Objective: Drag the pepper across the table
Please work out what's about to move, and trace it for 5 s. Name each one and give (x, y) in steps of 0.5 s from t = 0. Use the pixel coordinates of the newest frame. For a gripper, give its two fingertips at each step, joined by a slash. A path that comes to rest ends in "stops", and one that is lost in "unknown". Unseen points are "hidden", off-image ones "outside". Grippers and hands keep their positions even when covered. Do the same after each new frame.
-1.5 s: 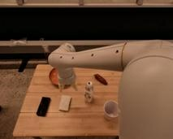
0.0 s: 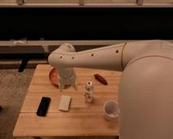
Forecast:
dark red pepper: (101, 79) (101, 79) (101, 79) (101, 79) (101, 79) (101, 79) (101, 79) (100, 80) (96, 80) (92, 81) (86, 80)
robot's right gripper: (60, 93)/(77, 91) (61, 91)/(77, 89) (65, 80)/(80, 76) (77, 75)/(90, 72) (84, 76)/(96, 73) (87, 75)/(99, 73) (90, 78)/(102, 75) (92, 79)/(100, 77) (95, 79)/(96, 79) (88, 79)/(89, 79) (82, 77)/(83, 77)

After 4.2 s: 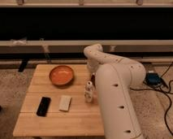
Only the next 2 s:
dark red pepper: (95, 81) (90, 80) (84, 80) (82, 79) (82, 78)
robot's right gripper: (92, 79)/(93, 79) (86, 78)/(87, 78) (80, 77)/(81, 76) (73, 77)/(82, 74) (71, 77)/(84, 72)

